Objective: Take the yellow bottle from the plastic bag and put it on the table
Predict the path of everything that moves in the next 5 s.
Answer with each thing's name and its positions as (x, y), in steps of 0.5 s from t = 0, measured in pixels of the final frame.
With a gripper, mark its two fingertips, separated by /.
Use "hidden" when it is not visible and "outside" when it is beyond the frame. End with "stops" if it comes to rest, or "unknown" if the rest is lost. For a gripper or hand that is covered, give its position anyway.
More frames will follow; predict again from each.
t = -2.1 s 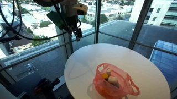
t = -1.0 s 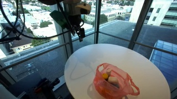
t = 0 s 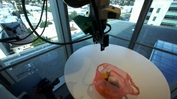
gripper: (102, 50)/(95, 42) (105, 51)/(98, 43) (114, 61)/(106, 51) (118, 70)/(108, 59) (123, 77)/(113, 64) (124, 79)/(113, 66) (123, 85)/(112, 72) (122, 87)/(112, 75) (119, 86)/(110, 75) (117, 83)/(108, 72) (115, 81)/(106, 71)

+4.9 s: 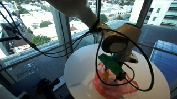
red plastic bag: (113, 82) (112, 81) (111, 81) (108, 81) (106, 81) stops
gripper: (115, 81)/(106, 71) (113, 80)/(104, 70) (111, 76)/(102, 67) (108, 78)/(100, 69) (107, 80)/(99, 70) (108, 81)/(100, 71) (111, 81)/(103, 71) (111, 81)/(103, 71) (109, 82)/(101, 72) (107, 84)/(101, 75) (106, 81)/(102, 75)

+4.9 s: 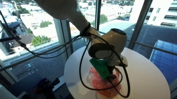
yellow bottle: hidden (103, 74) (101, 67) (98, 65) (94, 63) (90, 62) (86, 61) stops
gripper: (106, 82)/(102, 76) (106, 76)/(102, 70) (103, 67)/(99, 62) (96, 62)/(92, 58) (95, 62)/(91, 58) (92, 62)/(88, 59) (88, 61)/(84, 58) (88, 60)/(83, 58) (88, 60)/(84, 58) (89, 61)/(83, 58) (90, 60)/(83, 56)

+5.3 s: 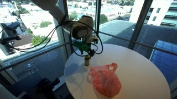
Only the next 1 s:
gripper: (90, 59)/(82, 55) (90, 56)/(82, 51) (89, 55)/(81, 50)

